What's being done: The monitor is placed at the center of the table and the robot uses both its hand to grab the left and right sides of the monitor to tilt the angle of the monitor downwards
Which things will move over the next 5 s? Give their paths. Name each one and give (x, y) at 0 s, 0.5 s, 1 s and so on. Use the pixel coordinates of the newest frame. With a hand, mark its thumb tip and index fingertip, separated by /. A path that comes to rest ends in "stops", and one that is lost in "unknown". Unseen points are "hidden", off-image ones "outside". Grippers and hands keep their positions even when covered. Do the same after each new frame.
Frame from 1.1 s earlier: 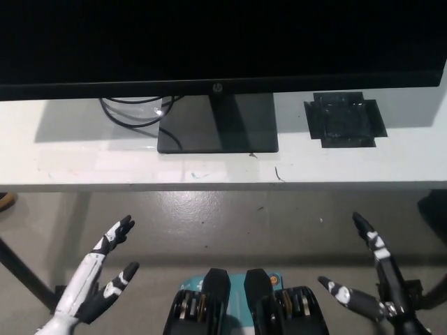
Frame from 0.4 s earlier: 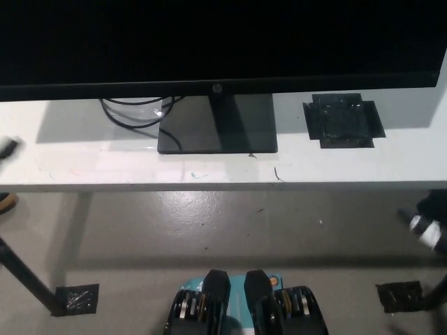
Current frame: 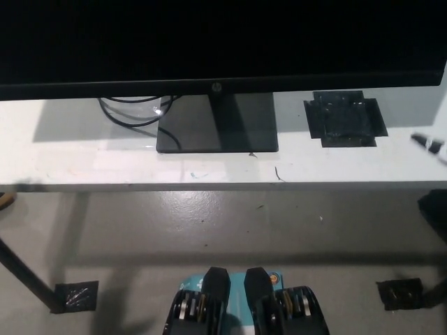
black HP monitor: (219, 49) (219, 49) (214, 47) (220, 47) (217, 47) (220, 47) (223, 47) (227, 47) (221, 46) (212, 43) (212, 37)
right robot hand: (412, 136)/(446, 94) (409, 102)/(446, 57) (418, 69)/(444, 22) (439, 72)/(446, 27) outside (429, 56)/(446, 14) (429, 34)/(446, 3) (434, 33)/(446, 0) (423, 38)/(446, 3) (405, 43)/(441, 7) (396, 52)/(433, 16)

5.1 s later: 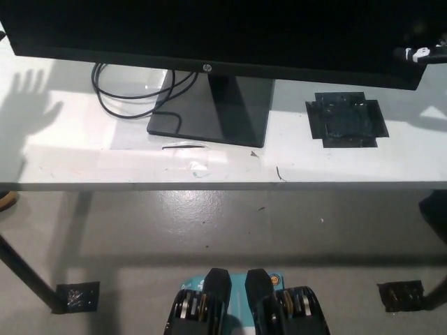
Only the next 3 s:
black HP monitor: (212, 36) (211, 32) (211, 28) stops
left robot hand: (5, 33)/(0, 3) (8, 40)/(0, 7) (12, 60)/(0, 18) (12, 65)/(0, 21) (63, 105)/(48, 55) (122, 199)/(106, 144) (134, 273)/(128, 207)
right robot hand: (395, 53)/(432, 17) (392, 67)/(428, 27) (391, 64)/(425, 23) (392, 58)/(425, 16) (389, 81)/(425, 30) (393, 154)/(423, 100) (373, 219)/(403, 150)

